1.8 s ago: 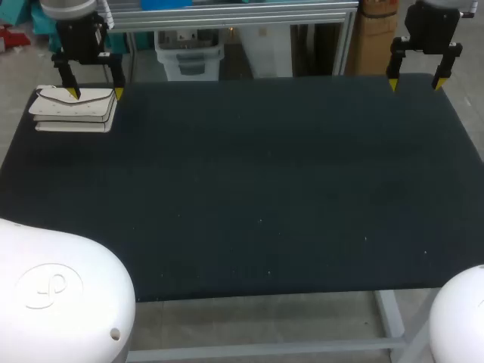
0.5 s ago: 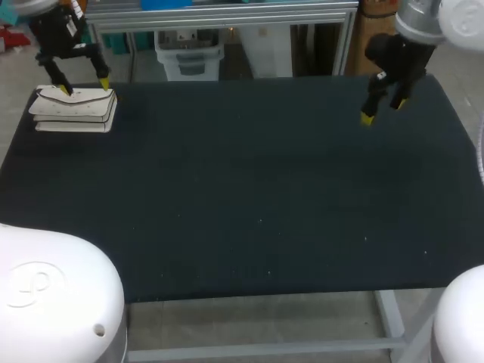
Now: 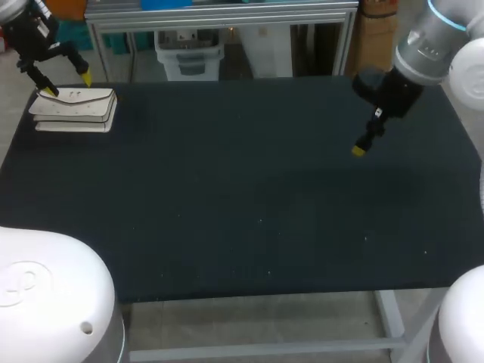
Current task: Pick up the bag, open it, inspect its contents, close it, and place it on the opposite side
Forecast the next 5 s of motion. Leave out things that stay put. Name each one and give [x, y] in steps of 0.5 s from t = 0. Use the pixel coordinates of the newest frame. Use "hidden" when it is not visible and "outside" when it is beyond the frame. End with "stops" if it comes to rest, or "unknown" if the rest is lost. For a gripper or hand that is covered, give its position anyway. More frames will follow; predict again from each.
white handbag: [73, 109] [73, 109] [73, 109] [73, 109] [73, 109] [73, 109] [73, 109] [75, 109] [78, 109] [85, 116] [93, 129]
robot's left gripper: [70, 85] [69, 83] [58, 80] [46, 75] [47, 74] [37, 78] [33, 88] [36, 97] [39, 106] [46, 110] [53, 124]
robot's right gripper: [366, 137] [356, 136] [339, 157] [331, 166] stops

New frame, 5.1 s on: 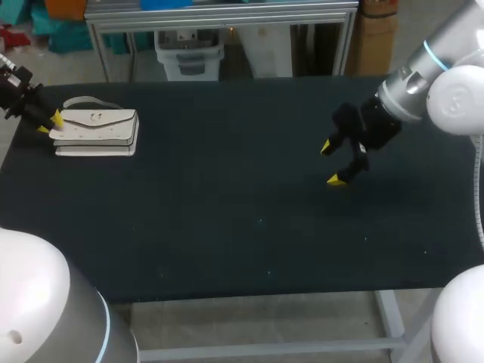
white handbag: [95, 132] [95, 132] [96, 132] [100, 132] [104, 129] [113, 133] [123, 138] [143, 143] [165, 149] [183, 152] [196, 155]
robot's left gripper: [54, 125] [54, 120] [58, 125] [64, 128] [67, 120] [68, 119] [85, 120] [106, 119] [133, 128] [147, 136] [162, 146]

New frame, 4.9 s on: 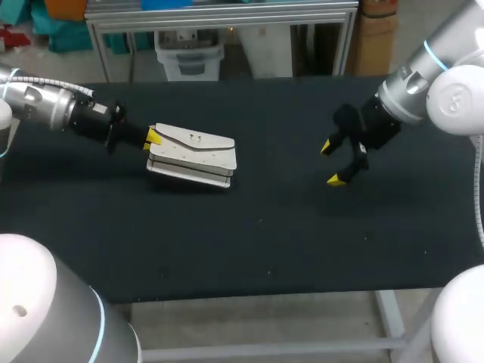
white handbag: [191, 154] [215, 158] [225, 164] [235, 170] [244, 175] [250, 178] stops
robot's left gripper: [155, 142] [178, 154] [189, 166] [198, 168] [205, 172] [212, 177] [207, 168] [182, 157] [168, 141] [163, 131] [163, 127]
robot's right gripper: [330, 164] [330, 164] [330, 164] [330, 164] [330, 164] [330, 164] [330, 164] [331, 162] [324, 156] [320, 162] [315, 167]

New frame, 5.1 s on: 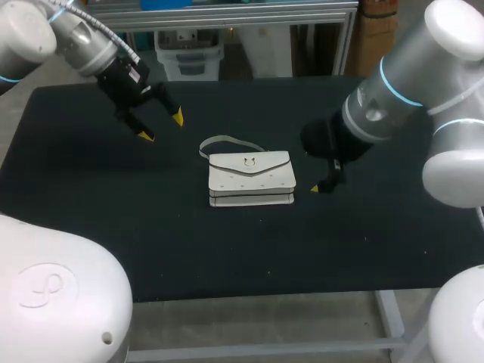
robot's left gripper: [163, 127] [168, 120] [172, 124] [184, 123] [187, 131] [190, 134] [192, 136] [195, 135] [199, 134] [198, 134] [205, 137]
robot's right gripper: [315, 167] [298, 173] [291, 184] [292, 185] [286, 183] [280, 177] [279, 176] [279, 178] [275, 183] stops

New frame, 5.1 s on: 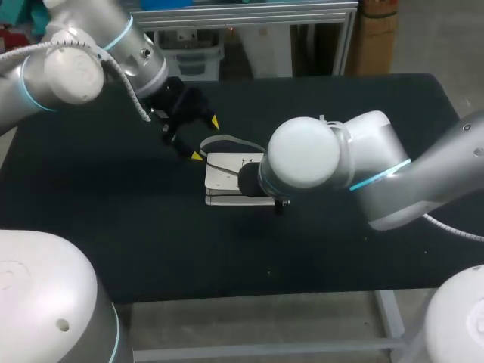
robot's left gripper: [206, 140] [206, 148] [207, 149] [219, 159] [231, 165] [234, 164] [233, 155] [223, 141] [228, 144] [232, 143] [235, 137]

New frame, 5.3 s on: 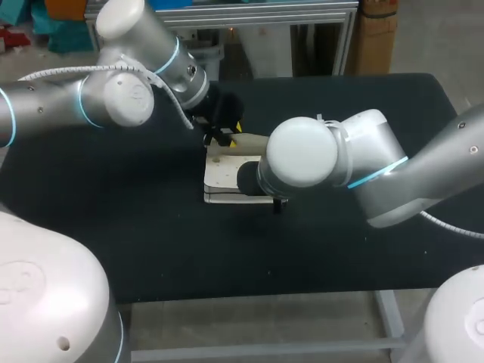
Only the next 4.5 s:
white handbag: [247, 169] [247, 169] [247, 168] [247, 166] [243, 159] [241, 149] [242, 147] [247, 143] [251, 145] [252, 148]
robot's left gripper: [235, 136] [235, 135] [233, 136] [232, 134] [230, 127] [226, 114] [224, 112] [230, 106] [235, 107] [235, 106]
robot's right gripper: [273, 183] [273, 183] [273, 183] [273, 183] [270, 181] [273, 157] [277, 148] [284, 142] [279, 137] [282, 128]

